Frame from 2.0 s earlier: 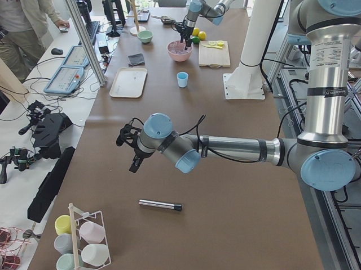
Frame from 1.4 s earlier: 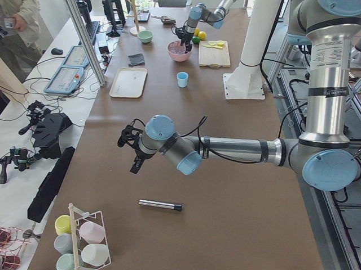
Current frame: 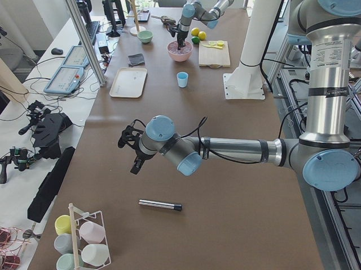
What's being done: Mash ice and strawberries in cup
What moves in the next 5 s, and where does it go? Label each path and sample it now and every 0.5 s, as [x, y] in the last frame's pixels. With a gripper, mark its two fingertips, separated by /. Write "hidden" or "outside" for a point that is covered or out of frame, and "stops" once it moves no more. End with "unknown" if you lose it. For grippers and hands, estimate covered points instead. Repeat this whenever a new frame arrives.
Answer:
clear ice cube: hidden hidden hidden hidden hidden hidden hidden hidden [170, 40] [171, 46] [172, 54]
robot's left gripper: [134, 169]/[143, 152] [133, 168]/[142, 151] [133, 167]/[141, 150] [133, 165]/[142, 148] [133, 164]/[142, 147] [131, 162]/[141, 145] [130, 160]/[140, 144] [130, 161]/[139, 144] [130, 160]/[140, 143] [129, 157]/[139, 141] [130, 154]/[140, 138]
robot's right gripper: [177, 49]/[177, 49] [177, 50]/[176, 48] [178, 52]/[175, 45] [178, 55]/[175, 46] [176, 53]/[174, 49] [176, 51]/[175, 48] [175, 49]/[175, 47] [174, 44]/[174, 42] [170, 41]/[169, 39] [167, 43]/[166, 41] [170, 51]/[169, 49]

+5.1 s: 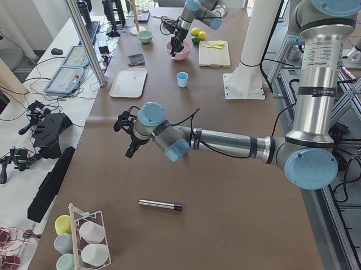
clear ice cube: [173, 57] [177, 62] [180, 68] [183, 71] hidden hidden hidden hidden hidden hidden hidden
robot's left gripper: [130, 154]/[140, 138] [130, 154]/[140, 138] [130, 155]/[140, 139] [131, 156]/[141, 140] [131, 157]/[141, 141] [132, 157]/[142, 141] [135, 153]/[145, 136] [139, 146]/[148, 130] [146, 136]/[153, 121] [156, 139]/[162, 126] [163, 146]/[171, 134]
robot's right gripper: [172, 55]/[170, 54] [177, 64]/[175, 63] [180, 69]/[179, 68] [183, 72]/[181, 70] [183, 74]/[179, 71] [179, 69]/[172, 62] [167, 51]/[162, 46] [158, 32]/[154, 27] [153, 20]/[150, 15] [151, 14]/[150, 8] [148, 14]/[147, 8]

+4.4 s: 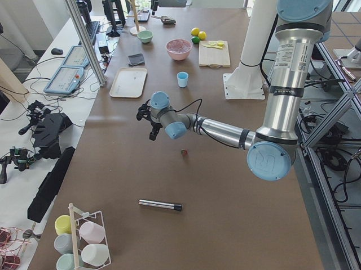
robot's left gripper: [154, 139]/[161, 126] [162, 145]/[170, 133] [168, 154]/[177, 142] [175, 154]/[185, 144] [178, 153]/[189, 144] [180, 155]/[189, 146] [182, 155]/[189, 149] [181, 154]/[185, 150] [168, 140]/[172, 136] [156, 116]/[160, 113] [152, 92]/[156, 88]

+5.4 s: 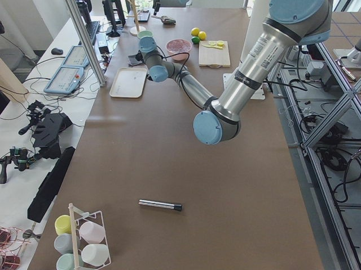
robot's left gripper: [157, 80]/[160, 76] [165, 74]/[168, 71] [173, 73]/[176, 69] [179, 75]/[182, 71] [180, 75]/[183, 71] [175, 75]/[181, 69] [157, 80]/[165, 69] [131, 98]/[138, 85] [115, 128]/[124, 113] [114, 163]/[124, 147] [125, 191]/[135, 174]
robot's right gripper: [153, 14]/[152, 8] [152, 14]/[151, 7] [152, 14]/[151, 7] [152, 14]/[150, 7] [152, 14]/[150, 7] [152, 14]/[150, 7] [152, 14]/[151, 7] [153, 10]/[152, 5] [155, 4]/outside [157, 4]/outside [160, 4]/outside

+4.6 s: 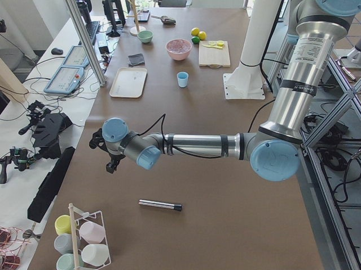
robot's left gripper: [115, 169]/[125, 152] [126, 193]/[136, 176] [136, 202]/[145, 185] [143, 199]/[152, 183] [145, 204]/[153, 188] [146, 208]/[153, 193] [148, 210]/[153, 197] [147, 210]/[152, 197] [146, 211]/[151, 198] [146, 211]/[150, 200] [147, 207]/[149, 201]
robot's right gripper: [158, 4]/outside [160, 4]/outside [161, 5]/outside [163, 5]/[159, 0] [163, 5]/[159, 0] [163, 5]/outside [164, 4]/outside [167, 4]/outside [168, 4]/outside stops

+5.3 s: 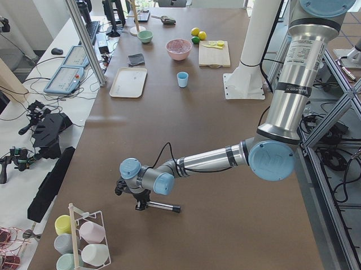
steel muddler with black tip: [160, 206] [143, 176] [127, 146] hidden hidden hidden hidden hidden hidden hidden hidden
robot's left gripper: [146, 206]/[148, 201] [130, 188]/[132, 183] [110, 144]/[113, 140] [114, 108]/[117, 105] [123, 88]/[127, 85] [139, 73]/[142, 71] [156, 58]/[160, 56] [163, 48]/[166, 46] [165, 45]/[169, 43] [165, 46]/[169, 44] [168, 48]/[172, 47]
robot's right gripper: [170, 4]/outside [170, 4]/outside [170, 2]/outside [169, 2]/outside [169, 0]/outside outside outside outside outside stops

